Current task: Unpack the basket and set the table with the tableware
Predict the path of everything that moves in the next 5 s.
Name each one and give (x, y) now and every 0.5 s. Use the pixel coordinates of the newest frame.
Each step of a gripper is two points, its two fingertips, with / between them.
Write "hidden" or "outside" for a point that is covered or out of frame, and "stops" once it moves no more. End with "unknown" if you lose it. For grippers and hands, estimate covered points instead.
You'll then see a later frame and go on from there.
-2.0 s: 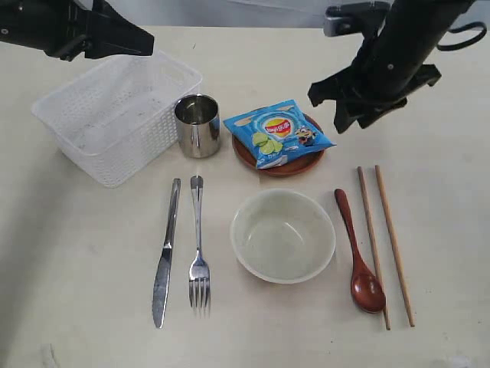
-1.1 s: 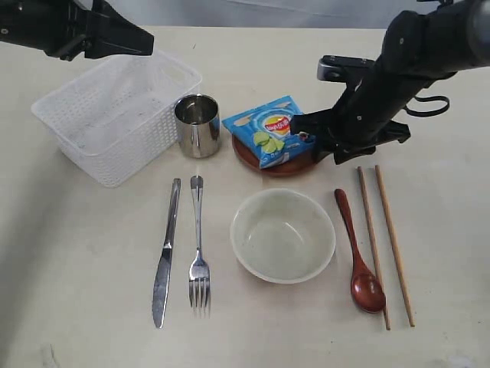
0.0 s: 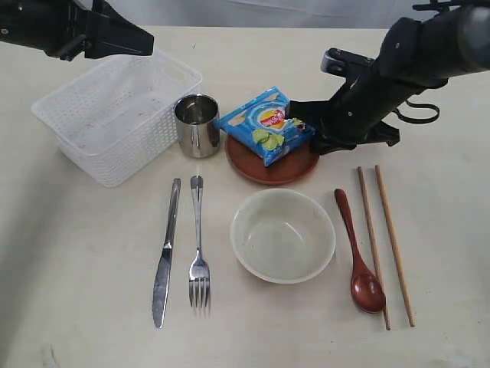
blue chip bag: (267, 126) (331, 113) (332, 111) stops
brown wooden plate: (273, 152) (335, 138) (338, 137) stops
wooden chopstick: (374, 248) (374, 248) (374, 249) (375, 250) (375, 250) (375, 250) (375, 250) (375, 250) (376, 250) (382, 253) (388, 256)
robot's right gripper: (314, 151)/(320, 153) (375, 137)/(380, 139) (384, 134)/(387, 135) (378, 107)/(400, 113) (408, 62)/(429, 67) (373, 145)/(395, 145) (359, 194)/(380, 194) (362, 200)/(383, 198) (361, 203)/(382, 202) (358, 210)/(377, 209) (371, 213)/(375, 213)

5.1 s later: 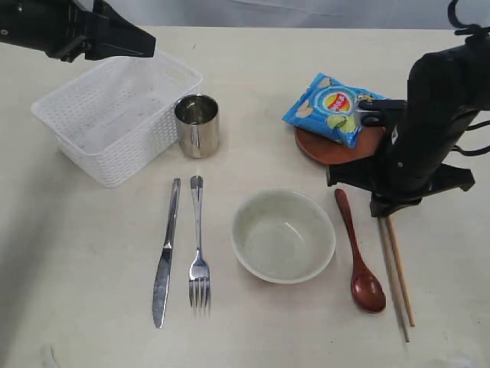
wooden chopstick: (389, 256) (344, 254) (292, 246) (280, 242) stops
robot's right gripper: (375, 213)/(379, 213) (349, 192)/(354, 192) (279, 194)/(284, 195) (276, 193)/(280, 194) (264, 183)/(298, 188) (385, 158)/(423, 159) (389, 201)/(424, 202) (377, 219)/(410, 220) (376, 219)/(409, 221) (389, 221)/(395, 221) (387, 222)/(396, 223)

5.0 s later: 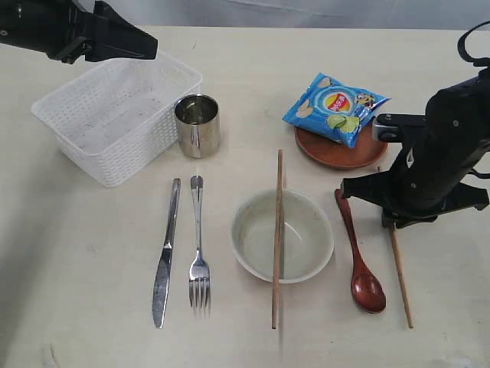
wooden chopstick: (395, 247) (394, 247) (392, 246) (364, 234) (330, 219) (298, 229) (297, 230) (292, 232) (291, 232) (290, 233) (284, 234)
robot's right gripper: (387, 222)/(396, 223) (384, 222)/(398, 223) (386, 230)/(399, 231) (399, 220)/(405, 220) (329, 198)/(334, 199) (295, 208)/(301, 210) (294, 209)/(300, 211) (277, 200)/(312, 208) (262, 210)/(299, 217) (260, 218)/(296, 226) (250, 224)/(286, 231)

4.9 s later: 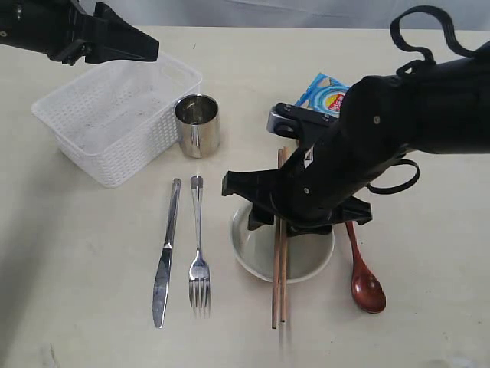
blue chip bag: (335, 109) (335, 109) (335, 109) (335, 109) (336, 113) (337, 121) (338, 128) stops
robot's left gripper: (135, 50)/(160, 53) (135, 50)/(160, 53) (135, 50)/(160, 53) (135, 50)/(160, 53) (132, 46)/(158, 52) (132, 46)/(158, 52) (132, 46)/(158, 52) (132, 46)/(158, 52) (141, 48)/(149, 50) (144, 49)/(145, 49) (144, 49)/(145, 49)
robot's right gripper: (250, 224)/(286, 231) (255, 227)/(292, 231) (300, 159)/(337, 161) (350, 74)/(370, 74) (343, 109)/(343, 109) (347, 100)/(347, 100) (330, 132)/(330, 132) (340, 76)/(340, 76) (403, 2)/(403, 2) outside outside

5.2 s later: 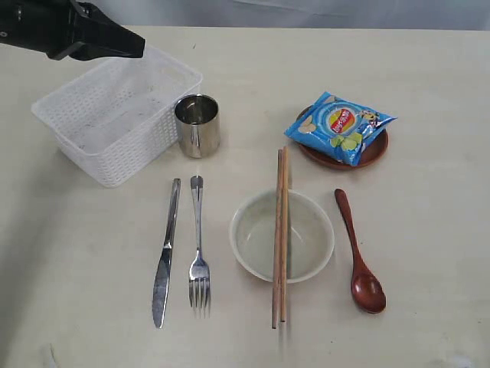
robot's left gripper: (144, 49)/(145, 49) (144, 49)/(145, 49) (144, 49)/(145, 49) (144, 49)/(145, 49) (144, 49)/(145, 49) (144, 49)/(145, 50) (144, 50)/(145, 50) outside outside outside outside

